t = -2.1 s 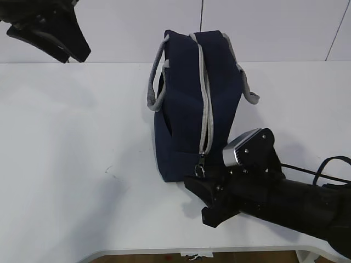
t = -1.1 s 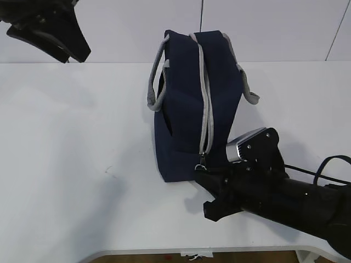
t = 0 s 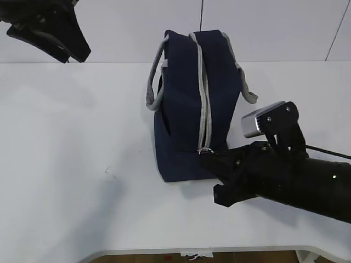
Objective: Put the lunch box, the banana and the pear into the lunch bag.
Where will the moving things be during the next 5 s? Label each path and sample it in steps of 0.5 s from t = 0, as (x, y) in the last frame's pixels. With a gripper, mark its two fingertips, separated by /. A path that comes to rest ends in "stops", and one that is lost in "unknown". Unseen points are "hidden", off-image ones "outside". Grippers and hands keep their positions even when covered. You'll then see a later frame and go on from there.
navy lunch bag with grey handles: (195, 102) (195, 102) (195, 94) (192, 92) (190, 88) (189, 88) (189, 87) (187, 91) (179, 96) (170, 101) (165, 105)
robot's left gripper: (71, 57)/(87, 57) (72, 57)/(88, 56) (74, 57)/(90, 56) (75, 57)/(91, 56) (93, 72)/(109, 74) (130, 81)/(146, 84) (150, 72)/(166, 73) (160, 89)/(160, 89) (138, 95)/(138, 95) (126, 101)/(126, 102) (121, 105)/(121, 105)
robot's right gripper: (202, 160)/(202, 160) (205, 143)/(205, 143) (204, 104)/(204, 104) (196, 57)/(196, 57) (193, 24)/(193, 24) (188, 23)/(188, 23) (188, 23)/(188, 23) (188, 23)/(188, 23) (196, 1)/(196, 1) (198, 6)/(198, 6) (198, 11)/(198, 11)

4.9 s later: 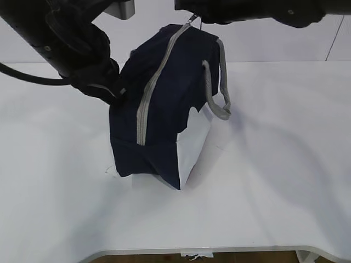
navy lunch bag with grey handles: (166, 104) (164, 107) (165, 108) (168, 110) (169, 111) (162, 108) (146, 100) (133, 95) (130, 103) (126, 111) (123, 117)
robot's left gripper: (122, 103)/(122, 103) (118, 106)/(119, 106) (111, 73)/(126, 79) (121, 35)/(141, 36) (155, 49)/(163, 49) (156, 53)/(157, 53) (149, 30)/(149, 30) (140, 23)/(140, 23) (138, 36)/(138, 36) (130, 34)/(148, 40) (133, 59)/(145, 64)
robot's right gripper: (200, 9)/(200, 9) (199, 17)/(199, 17) (200, 21)/(200, 21) (202, 23)/(202, 23) (202, 23)/(202, 23) (205, 27)/(205, 27) (213, 34)/(213, 34) (205, 59)/(205, 59) (198, 65)/(198, 65) stops

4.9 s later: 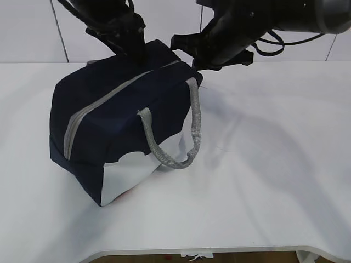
navy lunch bag with grey handles: (123, 117) (121, 114) (123, 112) (123, 112) (123, 113) (118, 113) (114, 114) stops
robot's left gripper: (131, 55)/(146, 62) (138, 60)/(138, 60) (137, 48)/(137, 48) (137, 48)/(137, 48) (140, 54)/(140, 54) (130, 53)/(131, 53) (110, 43)/(129, 49) outside/(71, 5) outside outside outside
robot's right gripper: (196, 66)/(196, 66) (195, 64)/(195, 64) (193, 75)/(193, 75) (192, 76)/(193, 76) (187, 72)/(203, 76) (206, 57)/(226, 56) (245, 68)/(269, 62) (251, 39)/(276, 34) (345, 40)/outside outside outside

